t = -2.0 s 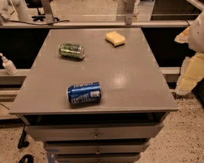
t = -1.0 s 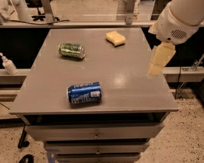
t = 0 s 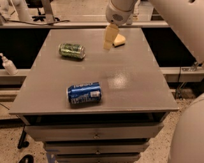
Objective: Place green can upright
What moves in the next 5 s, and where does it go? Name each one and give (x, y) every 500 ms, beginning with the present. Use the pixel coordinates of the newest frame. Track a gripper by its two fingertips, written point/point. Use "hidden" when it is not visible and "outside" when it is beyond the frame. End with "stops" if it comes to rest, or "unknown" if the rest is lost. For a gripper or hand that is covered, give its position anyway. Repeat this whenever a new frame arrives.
green can: (72, 51) (72, 51) (72, 51) (72, 51) (72, 51) (72, 51) (72, 51) (72, 51) (72, 51) (74, 48) (77, 45)
robot gripper: (106, 51)/(108, 27) (102, 52)/(105, 29) (93, 53)/(97, 31) (82, 55)/(87, 33) (70, 56)/(76, 36) (65, 59)/(71, 39) (64, 61)/(69, 41) (65, 61)/(69, 41) (65, 61)/(68, 42) (68, 57)/(70, 44) (71, 53)/(74, 40)

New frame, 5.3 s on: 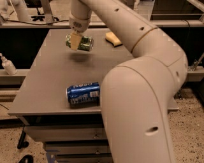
green can: (80, 43) (83, 39) (81, 39) (90, 39) (104, 43) (110, 51) (114, 54) (114, 55) (115, 54) (118, 53) (119, 53)
robot gripper: (74, 50)/(76, 37) (75, 45)/(79, 31) (73, 44)/(76, 29) (83, 44)/(85, 29) (96, 48)/(98, 33) (103, 55)/(105, 40) (107, 58)/(109, 44) (107, 58)/(110, 44) (108, 57)/(112, 44) (114, 69)/(128, 46) (124, 72)/(141, 44)

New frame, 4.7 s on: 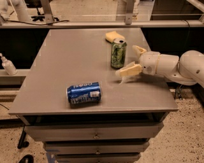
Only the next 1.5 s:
robot gripper: (116, 74)/(133, 47) (127, 71)/(145, 43) (138, 69)/(157, 39) (146, 67)/(165, 36)

